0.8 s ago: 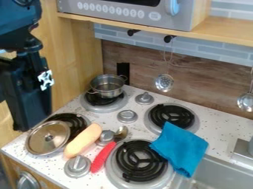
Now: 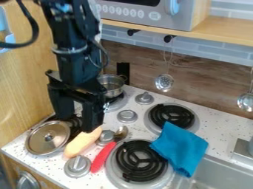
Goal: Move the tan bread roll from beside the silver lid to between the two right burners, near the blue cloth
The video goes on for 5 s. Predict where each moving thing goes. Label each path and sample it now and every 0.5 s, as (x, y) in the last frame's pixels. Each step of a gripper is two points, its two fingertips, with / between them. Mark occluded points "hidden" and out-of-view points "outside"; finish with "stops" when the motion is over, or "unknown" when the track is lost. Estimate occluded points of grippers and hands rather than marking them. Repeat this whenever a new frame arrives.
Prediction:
tan bread roll: (83, 141) (83, 141) (83, 141) (83, 141) (83, 141) (82, 141) (80, 143) (77, 144) (101, 127) (126, 110) (130, 118)
black robot gripper: (64, 118)/(88, 131) (65, 119)/(86, 130) (67, 120)/(87, 131) (72, 124)/(92, 134) (77, 128)/(97, 138) (80, 131)/(100, 141) (77, 134)/(96, 144) (75, 137)/(92, 146) (97, 120)/(115, 129) (119, 103)/(138, 111) (116, 105)/(136, 113)

